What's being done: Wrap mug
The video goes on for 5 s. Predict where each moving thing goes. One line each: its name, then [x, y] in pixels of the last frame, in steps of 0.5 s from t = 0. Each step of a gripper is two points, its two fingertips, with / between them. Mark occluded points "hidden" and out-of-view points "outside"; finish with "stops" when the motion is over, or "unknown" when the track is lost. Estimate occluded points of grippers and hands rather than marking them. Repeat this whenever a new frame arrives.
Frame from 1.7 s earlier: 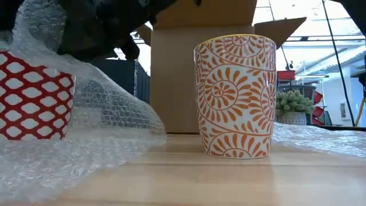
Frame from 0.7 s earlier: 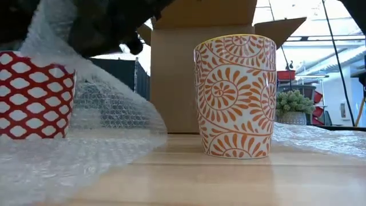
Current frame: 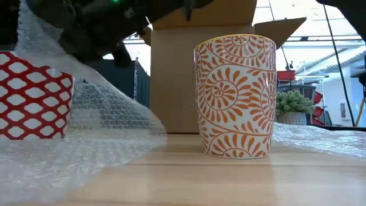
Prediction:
left gripper: [18, 46]/[27, 39] [22, 35]/[32, 28] [24, 30]/[34, 24] [17, 49]/[30, 43] [20, 44]/[32, 39] [23, 32]/[34, 27] [12, 56]/[25, 52] [12, 63]/[24, 60] [14, 65]/[25, 62] [12, 65]/[24, 62] [10, 64]/[21, 62]
right gripper: [45, 63]/[51, 60] [44, 63]/[51, 60] [43, 63]/[50, 60] [43, 63]/[50, 60] [43, 63]/[50, 60] [43, 63]/[50, 60] [43, 63]/[50, 60] [41, 60]/[48, 57] [42, 57]/[51, 53] [46, 54]/[60, 52] [41, 48]/[63, 48]

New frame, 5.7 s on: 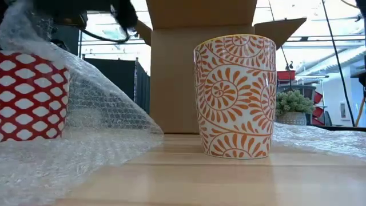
left gripper: [9, 64]/[21, 62] [9, 64]/[21, 62] [9, 64]/[21, 61] [25, 55]/[37, 49] [28, 60]/[39, 54] [27, 65]/[38, 60] [34, 61]/[45, 56] [42, 58]/[52, 53] [47, 56]/[58, 50] [51, 54]/[63, 47] [55, 51]/[69, 43]
right gripper: [24, 30]/[50, 25] [31, 38]/[47, 42] [33, 53]/[44, 56] [37, 57]/[47, 60] [38, 57]/[48, 60] [40, 58]/[50, 60] [43, 59]/[53, 61] [47, 60]/[56, 62] [55, 55]/[65, 58] [67, 45]/[78, 51] [79, 35]/[91, 43]

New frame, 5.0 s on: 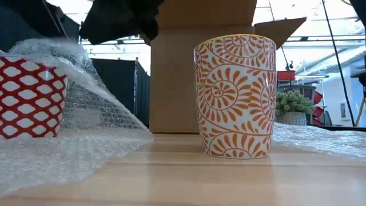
left gripper: [55, 51]/[69, 43] [20, 62]/[34, 57] [8, 68]/[20, 64] [7, 69]/[18, 65] [16, 65]/[28, 62] [31, 61]/[42, 56] outside outside outside outside outside
right gripper: [79, 35]/[91, 43] [77, 35]/[91, 44] [67, 41]/[79, 49] [50, 53]/[59, 58] [41, 57]/[52, 60] [46, 51]/[56, 55] [53, 35]/[62, 40] [60, 20]/[68, 25] [64, 10]/[72, 17] outside outside

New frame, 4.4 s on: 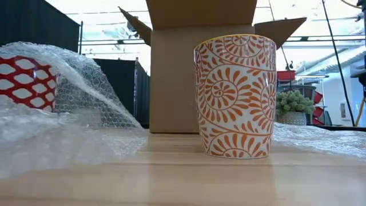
clear bubble wrap sheet: [56, 113] [55, 120] [55, 109] [56, 98] [71, 70] [74, 71] [77, 76] [71, 82] [68, 89] [67, 92] [68, 92]
right gripper: outside outside outside outside outside outside outside [13, 6]/[27, 10] [42, 37]/[53, 41] [57, 53]/[66, 57] [56, 53]/[66, 57]

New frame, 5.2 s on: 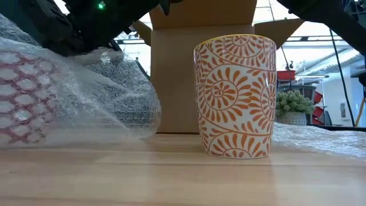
left gripper: [46, 50]/[58, 45] [13, 44]/[36, 46] [8, 50]/[27, 48] [2, 48]/[15, 46] [5, 37]/[21, 33] [8, 30]/[26, 26] [11, 43]/[27, 40] [13, 57]/[27, 54] [14, 62]/[27, 60] stops
right gripper: [56, 53]/[65, 56] [52, 49]/[62, 52] [39, 28]/[53, 34] [46, 16]/[62, 24] [45, 36]/[61, 43] [46, 51]/[62, 56] [54, 42]/[69, 47] [61, 32]/[75, 39] [73, 42]/[89, 55] [72, 47]/[87, 57] [112, 59]/[125, 71]

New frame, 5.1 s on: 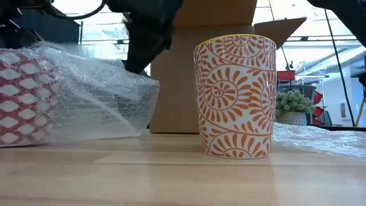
red and white patterned mug: [19, 97] [19, 97] [19, 98] [19, 98] [19, 98] [18, 94] [16, 89] [15, 92] [15, 99] stops
clear bubble wrap sheet: [67, 94] [67, 96] [66, 98] [66, 98] [66, 98] [65, 94] [63, 91] [60, 92] [57, 97] stops
left gripper: [14, 62]/[27, 60] [13, 61]/[27, 59] [11, 60]/[26, 57] [5, 23]/[21, 26] outside outside outside outside [2, 41]/[16, 38] [4, 46]/[18, 41] [7, 51]/[21, 48]
right gripper: [122, 62]/[135, 74] [75, 55]/[95, 65] [47, 54]/[70, 60] [42, 53]/[67, 60] [42, 53]/[67, 60] [31, 40]/[56, 46] [20, 27]/[44, 33] [19, 32]/[38, 38] [26, 51]/[40, 58] stops

